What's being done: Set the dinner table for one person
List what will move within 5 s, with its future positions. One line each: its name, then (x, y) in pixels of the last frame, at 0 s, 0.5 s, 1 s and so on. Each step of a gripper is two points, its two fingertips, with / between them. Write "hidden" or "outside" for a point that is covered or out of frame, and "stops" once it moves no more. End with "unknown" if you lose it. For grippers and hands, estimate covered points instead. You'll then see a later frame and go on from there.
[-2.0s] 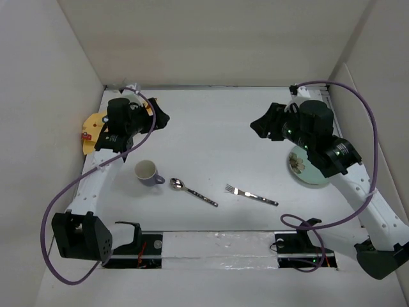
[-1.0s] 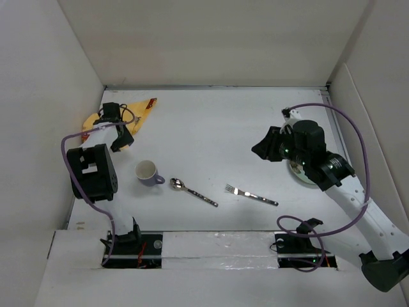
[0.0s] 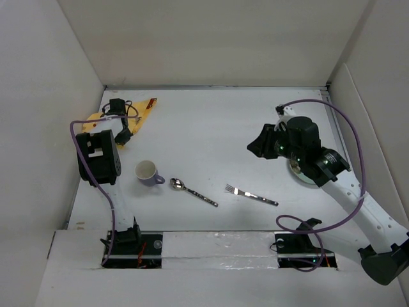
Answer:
yellow car-print placemat: (115, 125) (144, 108) (182, 113) (198, 129) (196, 132) (195, 132) (196, 132) (202, 126) (207, 109) (205, 78) (208, 101)
robot's left gripper: (122, 144)/(124, 143) (161, 72)/(162, 71) (134, 42)/(135, 42) (147, 104)/(148, 103) (143, 104)/(143, 103) (142, 105)/(142, 104) (142, 108)/(142, 107) (135, 87)/(135, 86) (131, 68)/(131, 67) (128, 49)/(128, 48) (145, 122)/(145, 121)
robot's right gripper: (247, 146)/(252, 146) (245, 140)/(245, 140) (240, 129)/(254, 131) (248, 144)/(254, 146) (253, 146)/(261, 152) (250, 151)/(257, 158) (251, 153)/(251, 153) (269, 98)/(269, 98) (284, 62)/(284, 62) (286, 43)/(286, 43) (269, 131)/(269, 131)

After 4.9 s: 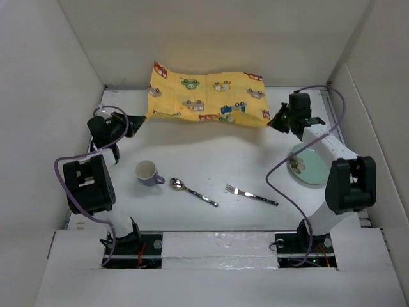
yellow car-print placemat: (208, 96) (208, 126) (211, 133) stops
green plate with flower: (311, 164) (311, 164) (311, 164) (311, 164) (311, 164) (311, 156) (311, 139) (239, 110) (214, 121) (207, 131) (207, 133)
robot's left gripper: (144, 117)/(144, 116) (136, 135)/(140, 130) (129, 135)/(134, 130) (166, 119)/(169, 118) (173, 134)/(178, 132) (174, 136)/(179, 135) (172, 133)/(177, 131) (166, 121)/(173, 119) (156, 122)/(165, 119) (153, 122)/(163, 120) (151, 117)/(153, 117)
robot's right gripper: (269, 123)/(269, 123) (271, 140)/(271, 140) (281, 147)/(282, 148) (320, 152)/(324, 161) (329, 180)/(330, 195) (326, 173)/(326, 176) (324, 153)/(324, 153) (257, 114)/(257, 114) (229, 128)/(229, 128) (222, 133)/(227, 138) (235, 134)/(235, 134)

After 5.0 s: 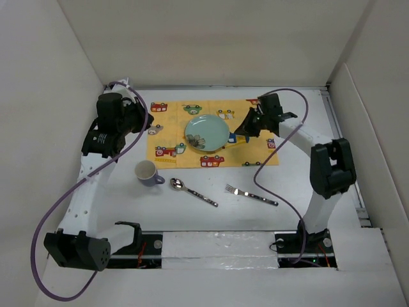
purple mug: (148, 173) (148, 173) (148, 173) (158, 163) (250, 100) (258, 100) (259, 104) stops
metal spoon: (193, 192) (193, 192) (193, 192) (193, 192) (193, 192) (193, 192) (193, 192) (193, 192) (193, 192) (201, 180) (228, 140)
robot's left gripper: (152, 117)/(153, 117) (146, 118)/(153, 116) (143, 107)/(151, 105) (140, 101)/(149, 98) (164, 116)/(172, 114) (168, 130)/(175, 129) (168, 133)/(175, 131) (166, 120)/(170, 119) (157, 117)/(165, 115) (155, 119)/(164, 117) (154, 116)/(163, 114)
robot's right gripper: (234, 133)/(234, 133) (173, 176)/(183, 171) (153, 181)/(163, 173) (162, 175)/(163, 174) (246, 100)/(248, 100) (257, 109)/(258, 110) (256, 110)/(262, 111) (257, 114)/(257, 114) (208, 193)/(220, 186) (198, 193)/(199, 193) (220, 144)/(221, 143)

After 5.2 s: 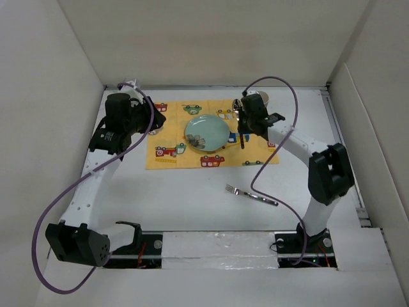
metal fork: (251, 195) (251, 195) (251, 195) (251, 195) (251, 195) (236, 193) (185, 145) (173, 140) (174, 134) stops
robot's left gripper: (156, 119)/(164, 117) (158, 118)/(166, 116) (160, 119)/(168, 117) (161, 123)/(169, 121) (160, 124)/(169, 122) (157, 125)/(166, 123) (154, 117)/(163, 114) (158, 120)/(167, 118) (157, 120)/(166, 118) (155, 123)/(164, 121) (158, 134)/(161, 133)
robot's right gripper: (240, 128)/(240, 128) (243, 133)/(245, 133) (251, 142)/(251, 142) (246, 188)/(260, 187) (251, 198)/(260, 195) (238, 197)/(239, 197) (177, 139)/(179, 139) (172, 139)/(173, 139) (174, 134)/(175, 134) (171, 127)/(177, 129) (194, 113)/(194, 113)

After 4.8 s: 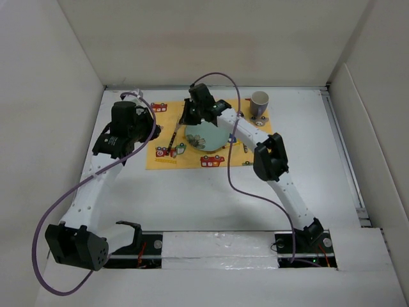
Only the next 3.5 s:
robot's left gripper: (157, 130)/(160, 129) (163, 145)/(170, 144) (168, 137)/(176, 137) (171, 136)/(173, 136) (170, 136)/(176, 135) (172, 137)/(175, 137) (172, 137)/(176, 137) (163, 123)/(175, 121)
robot's right gripper: (180, 123)/(180, 123) (230, 118)/(233, 118) (243, 140)/(245, 141) (243, 141)/(246, 142) (242, 143)/(245, 143) (243, 143)/(246, 143) (242, 143)/(245, 144) (241, 132)/(252, 133)

